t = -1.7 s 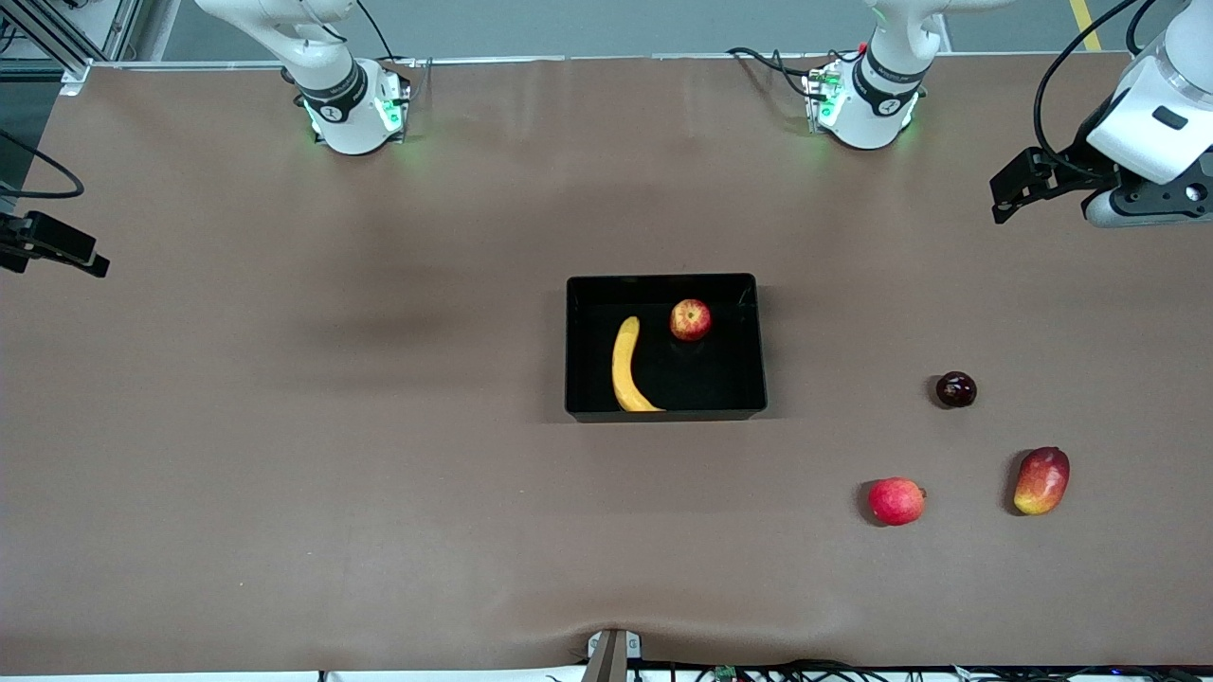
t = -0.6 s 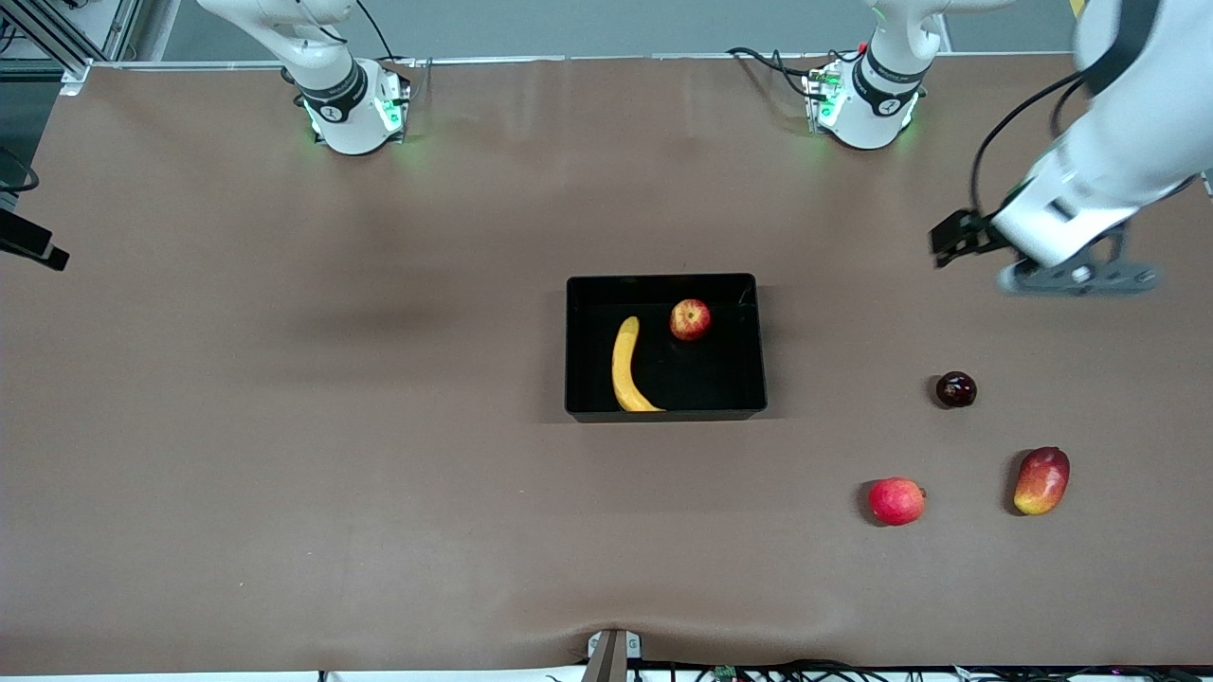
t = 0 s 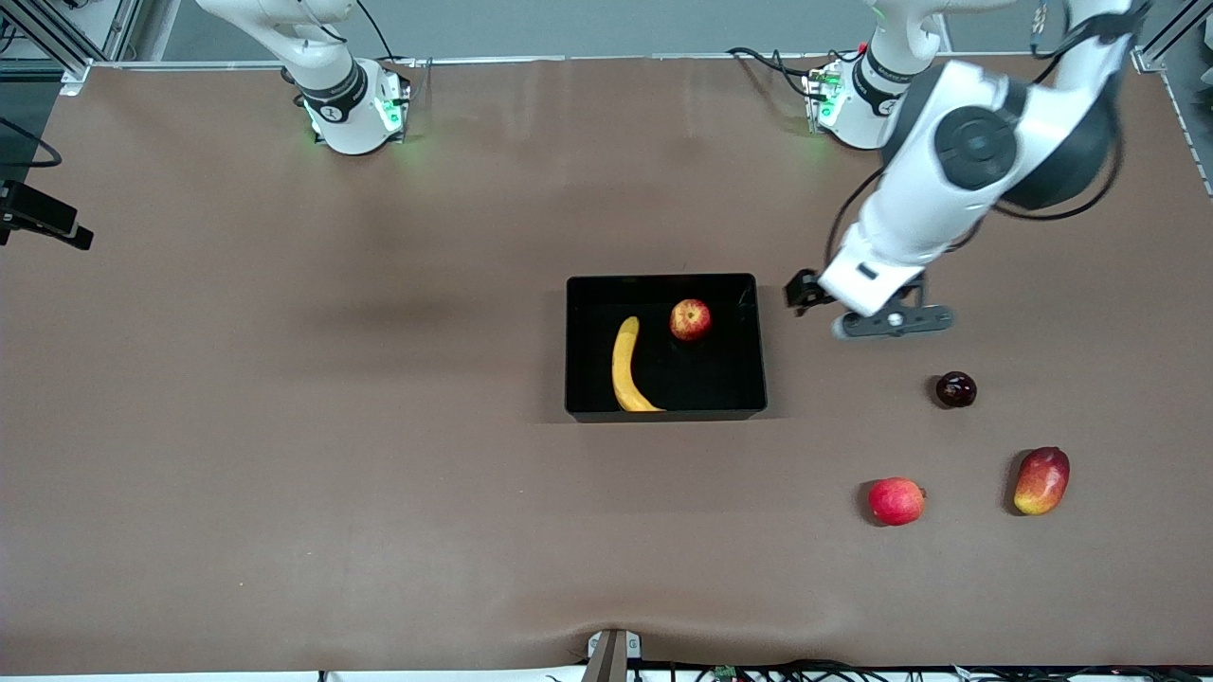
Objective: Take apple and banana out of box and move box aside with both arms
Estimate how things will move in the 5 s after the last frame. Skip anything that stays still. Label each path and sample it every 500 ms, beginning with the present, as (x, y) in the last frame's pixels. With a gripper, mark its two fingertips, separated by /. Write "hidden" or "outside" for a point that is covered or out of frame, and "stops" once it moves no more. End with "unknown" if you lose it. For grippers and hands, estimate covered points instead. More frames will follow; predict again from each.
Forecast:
red-yellow apple: (690, 318) (690, 318) (690, 318) hidden hidden hidden (735, 357) (836, 396) (937, 425) (975, 456) (975, 466)
robot's left gripper: (802, 310)/(865, 305) (704, 320)/(759, 312) (669, 315)/(720, 306) (666, 321)/(715, 312) (665, 320)/(710, 311) (664, 324)/(697, 318) (695, 348)/(733, 339) (825, 388)/(868, 381) (930, 417)/(971, 414) (960, 450)/(999, 449) (956, 466)/(992, 464)

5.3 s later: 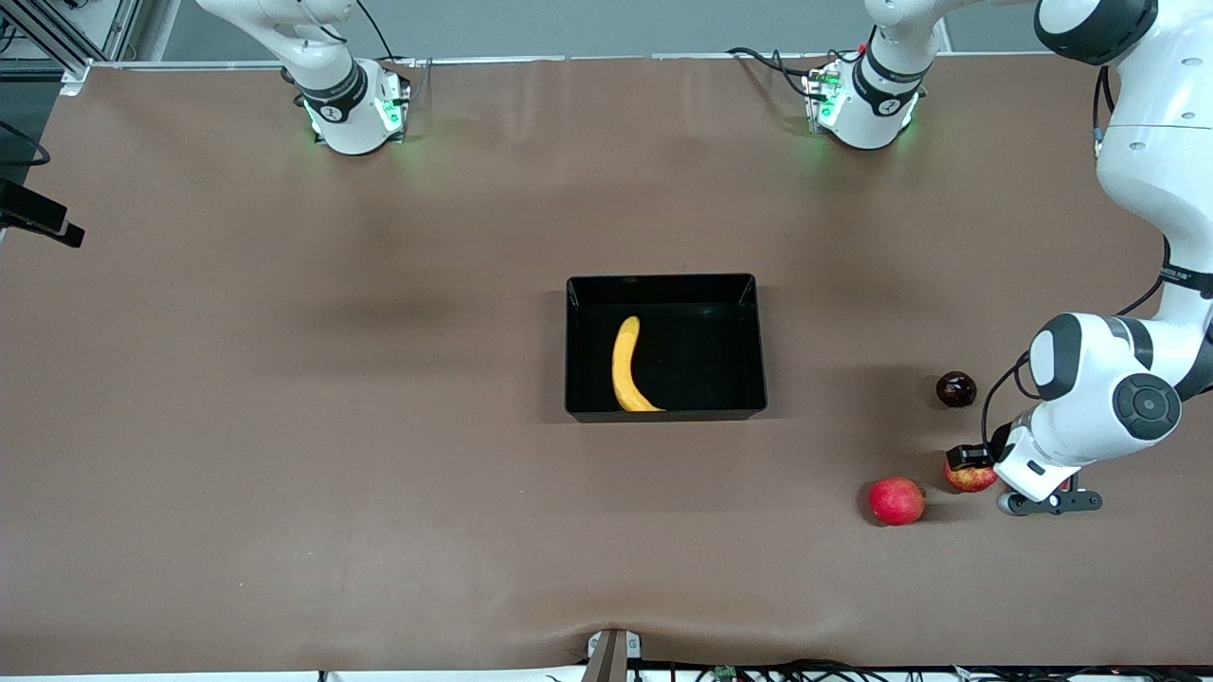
yellow banana: (629, 368) (629, 368) (629, 368) (629, 368) (629, 368) (629, 368) (631, 368) (649, 377) (666, 379) (781, 409) (872, 425)
robot's left gripper: (955, 466)/(992, 464) (968, 465)/(1023, 461) (910, 419)/(970, 416) (745, 370)/(804, 365) (646, 357)/(699, 356) (606, 353)/(656, 355) (608, 356)/(647, 357) (630, 364)/(650, 364) (639, 360)/(660, 359) (755, 381)/(779, 383) (856, 402)/(879, 407)
robot's right gripper: (1, 233)/(78, 239) (2, 234)/(78, 239) (1, 234)/(78, 239) (2, 233)/(78, 239) (4, 233)/(81, 239) (5, 233)/(82, 238) (13, 238)/(89, 243) (62, 268)/(132, 272) (175, 291)/(239, 290) (394, 286)/(456, 291) (528, 305)/(584, 309)

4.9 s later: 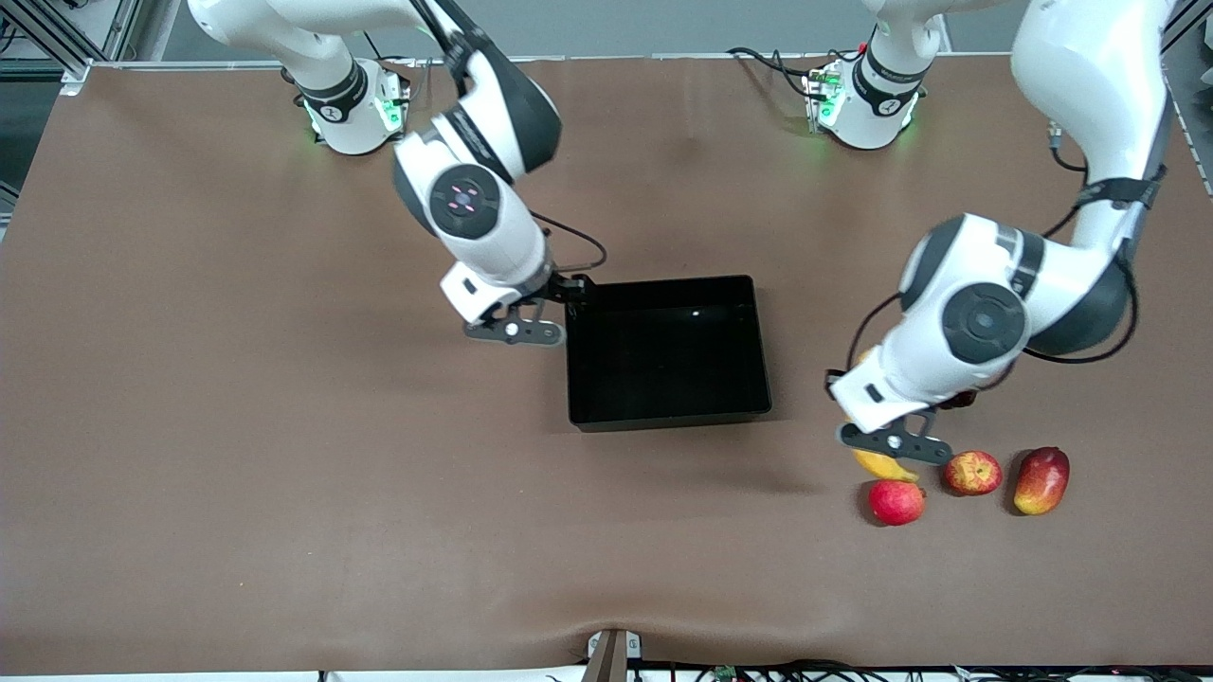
yellow banana: (874, 426) (864, 421) (859, 439) (849, 449) stops
black box: (667, 352) (667, 352) (667, 352) (643, 360) (525, 349) (380, 336) (324, 353) (276, 369) stops
robot's left gripper: (844, 402)/(868, 406) (858, 383)/(877, 395) (860, 406)/(875, 422) (847, 426)/(861, 441) (841, 422)/(866, 448) (862, 407)/(914, 439) (876, 385)/(943, 393) (955, 360)/(1031, 359) (1007, 343)/(1090, 337) (1008, 279)/(1094, 269) (1006, 244)/(1091, 236)
robot's right gripper: (520, 300)/(577, 304) (543, 355)/(595, 359) (558, 372)/(582, 372) (550, 370)/(553, 370) (430, 367)/(433, 367) (279, 362)/(282, 362) (205, 368)/(207, 368) (185, 381)/(188, 381) (175, 375)/(200, 374) (82, 402)/(138, 384) (17, 373)/(93, 344)

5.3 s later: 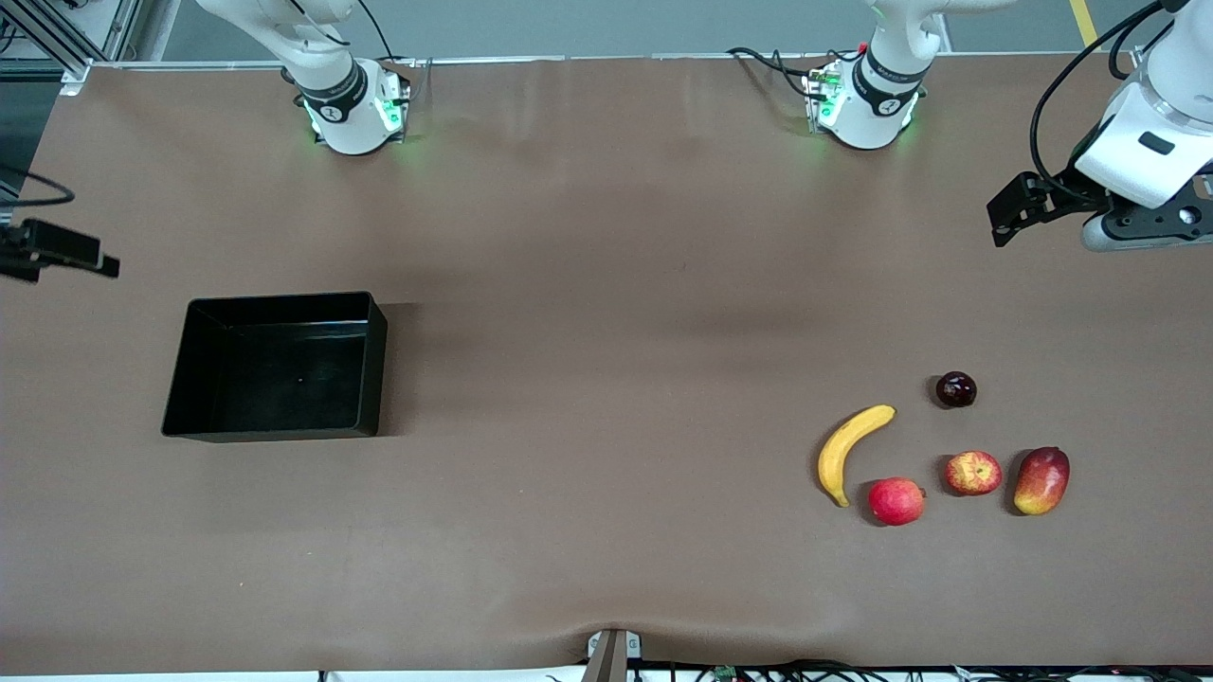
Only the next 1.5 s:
robot's right gripper: (40, 276)/(115, 271) (71, 215)/(146, 212) stops

